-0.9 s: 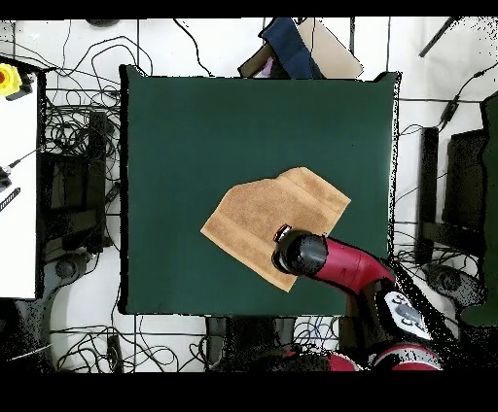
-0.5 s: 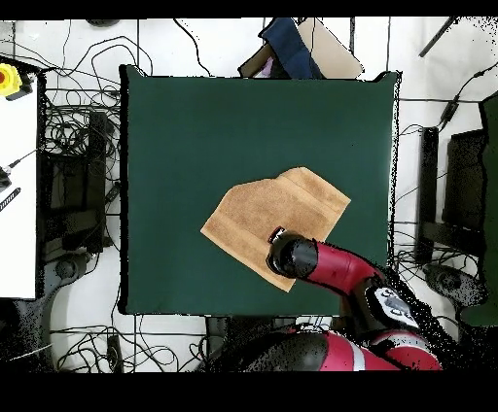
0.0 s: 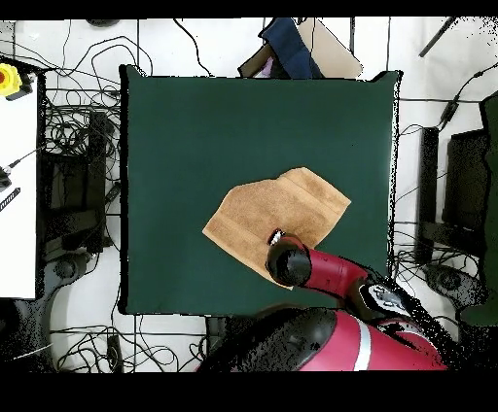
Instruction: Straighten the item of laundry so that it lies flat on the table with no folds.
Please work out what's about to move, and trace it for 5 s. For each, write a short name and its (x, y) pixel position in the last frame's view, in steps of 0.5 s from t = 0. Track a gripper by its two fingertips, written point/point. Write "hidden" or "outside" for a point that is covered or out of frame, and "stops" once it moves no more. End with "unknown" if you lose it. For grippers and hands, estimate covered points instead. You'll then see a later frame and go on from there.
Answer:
tan towel: (277, 224) (280, 227) (287, 232) (302, 244) (325, 260) (340, 273) stops
gripper: (284, 236)/(290, 240) (288, 238)/(288, 238) (297, 243)/(297, 243) (317, 258)/(317, 258) (340, 275)/(340, 275) (360, 288)/(360, 288) (366, 283)/(379, 286) (370, 254)/(384, 257) (341, 238)/(355, 240) (314, 243)/(327, 244) (314, 243)/(327, 245)

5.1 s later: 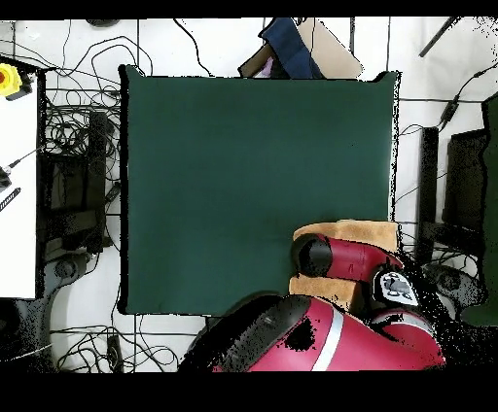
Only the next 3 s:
tan towel: (344, 274) (344, 274) (338, 270) (324, 264) (307, 256) (284, 242) (274, 236)
gripper: (313, 243)/(326, 246) (312, 243)/(324, 247) (300, 237)/(311, 243) (284, 233)/(295, 239) (267, 226)/(278, 233) (238, 211)/(249, 218) (224, 202)/(235, 209)

